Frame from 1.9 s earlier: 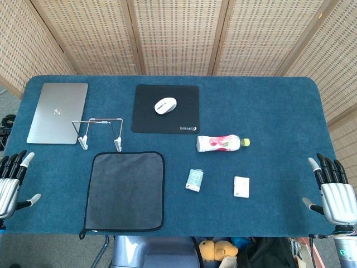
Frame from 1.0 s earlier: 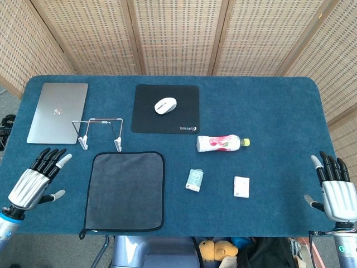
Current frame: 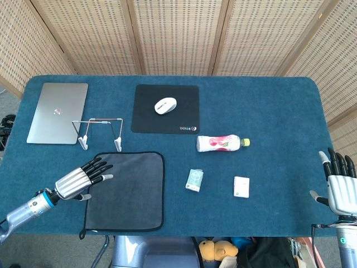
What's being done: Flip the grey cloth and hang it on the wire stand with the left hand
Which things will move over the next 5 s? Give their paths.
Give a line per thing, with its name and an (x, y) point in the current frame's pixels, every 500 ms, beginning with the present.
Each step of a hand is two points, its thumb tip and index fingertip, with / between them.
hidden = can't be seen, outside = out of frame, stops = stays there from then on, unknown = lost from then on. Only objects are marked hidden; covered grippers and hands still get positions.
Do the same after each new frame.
grey and blue cloth: (126, 192) (126, 192) (126, 192) (126, 192) (126, 192) (126, 192) (126, 192) (127, 192) (132, 192) (137, 191) (142, 190)
left robot hand: (90, 196)/(112, 176) (84, 194)/(105, 173) (83, 192)/(104, 172) (85, 190)/(108, 174) (88, 190)/(107, 177) (91, 190)/(103, 181) (92, 189)/(99, 185) (98, 188)/(102, 186) (113, 187)/(117, 185) (132, 187)/(135, 185) (145, 187)/(148, 185)

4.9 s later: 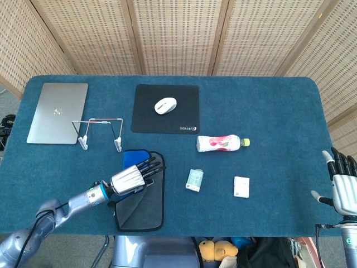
left robot hand: (143, 187)/(147, 185) (150, 187)/(153, 185) (145, 185)/(159, 176) (136, 187)/(158, 174) (116, 202)/(131, 195) (117, 210)/(131, 205) (122, 211)/(135, 206) (126, 210)/(135, 207) (135, 212)/(140, 210) (149, 223)/(154, 222) (154, 227)/(173, 224)

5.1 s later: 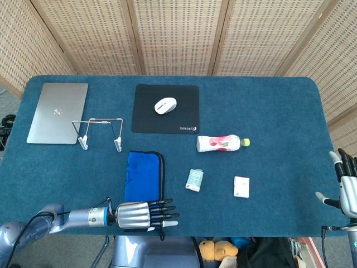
left robot hand: (155, 228)/(177, 223) (146, 180)/(167, 162) (143, 161)/(158, 139) (139, 155)/(150, 138) (136, 157)/(145, 141) (134, 158)/(142, 144) (133, 160)/(140, 147) (132, 160)/(137, 151) (132, 160)/(136, 152) (132, 160)/(135, 155) (133, 160)/(134, 156)

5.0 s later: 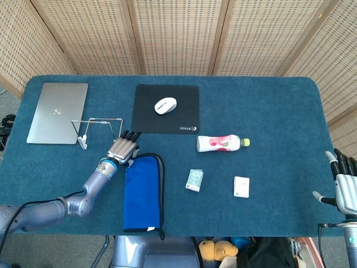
grey and blue cloth: (144, 193) (144, 192) (144, 178) (143, 151) (130, 123) (113, 98) (104, 101) (90, 107) (86, 120) (84, 127) (82, 130)
left robot hand: (133, 160)/(134, 156) (135, 157)/(137, 153) (136, 143)/(137, 139) (132, 123)/(133, 118) (112, 102)/(114, 97) (91, 82)/(92, 76) (82, 87)/(84, 80) (64, 97)/(65, 90) (60, 117)/(61, 110) (57, 131)/(59, 125) (53, 136)/(56, 130)

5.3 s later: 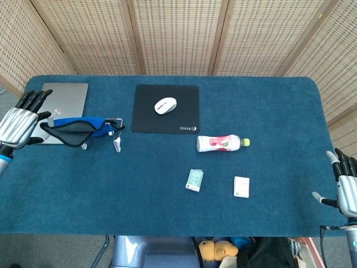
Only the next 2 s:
grey and blue cloth: (80, 130) (80, 132) (88, 137) (90, 133) (90, 132)
left robot hand: (50, 133)/(52, 126) (53, 142)/(56, 134) (60, 161)/(75, 130) (53, 162)/(62, 122) (39, 172)/(35, 128)

